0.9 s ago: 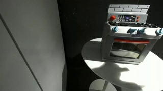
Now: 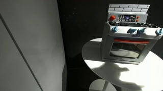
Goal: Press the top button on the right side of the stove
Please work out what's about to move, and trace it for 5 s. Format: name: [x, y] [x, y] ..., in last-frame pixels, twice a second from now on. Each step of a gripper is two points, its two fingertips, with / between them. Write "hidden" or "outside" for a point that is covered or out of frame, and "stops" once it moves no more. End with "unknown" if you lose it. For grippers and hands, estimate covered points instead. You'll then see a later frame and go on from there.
black robot gripper: outside outside outside [153, 10]/[162, 10] [148, 12]/[161, 12] [144, 14]/[159, 14] [141, 15]/[156, 16] [140, 16]/[153, 17] [138, 17]/[152, 17] [138, 17]/[151, 17] [138, 17]/[151, 17]

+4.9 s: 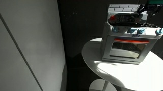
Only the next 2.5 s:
black robot gripper: [138, 17]/[151, 17] [138, 17]/[151, 17] [142, 14]/[155, 15] [156, 7]/[162, 8] outside outside

